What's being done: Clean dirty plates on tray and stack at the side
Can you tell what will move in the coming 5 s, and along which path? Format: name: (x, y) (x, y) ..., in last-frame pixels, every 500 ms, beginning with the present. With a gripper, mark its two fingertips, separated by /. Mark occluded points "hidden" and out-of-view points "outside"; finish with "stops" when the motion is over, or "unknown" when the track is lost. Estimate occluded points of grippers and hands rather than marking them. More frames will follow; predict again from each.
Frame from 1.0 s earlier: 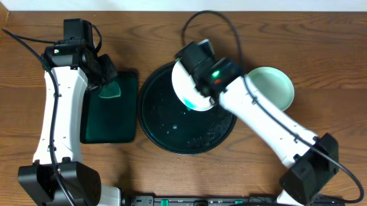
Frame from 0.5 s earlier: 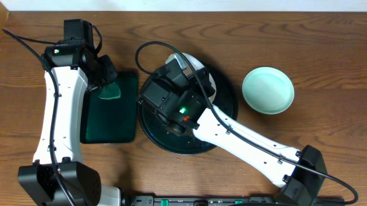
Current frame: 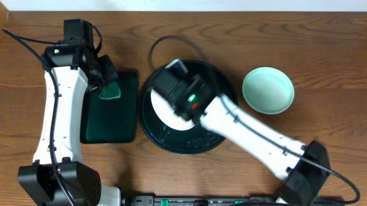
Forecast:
white plate: (175, 105) (209, 99) (246, 93) (268, 89) stops
green sponge: (109, 88) (109, 88) (108, 88) (104, 87) (111, 106) (114, 110) stops
robot's left gripper: (105, 78)/(106, 77) (105, 78)/(106, 77) (105, 78)/(106, 77) (103, 77)/(104, 76) (109, 99)/(110, 99) (102, 111)/(121, 107) (83, 88)/(106, 82) stops
robot's right gripper: (194, 87)/(194, 87) (263, 62)/(263, 62) (296, 90)/(296, 90) (280, 79)/(299, 86) (263, 64)/(285, 68) (260, 68)/(284, 69) (263, 64)/(298, 63) (282, 79)/(324, 78) (265, 71)/(301, 65) (264, 113)/(298, 108) (262, 119)/(294, 114)

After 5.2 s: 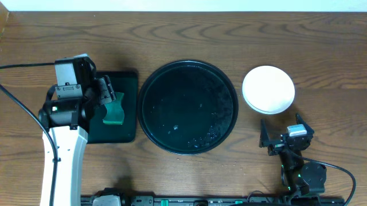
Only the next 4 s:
robot's left gripper: (83, 88)/(106, 82) (83, 88)/(106, 82) (84, 91)/(107, 85) (89, 104)/(112, 99) (96, 119)/(117, 115) stops

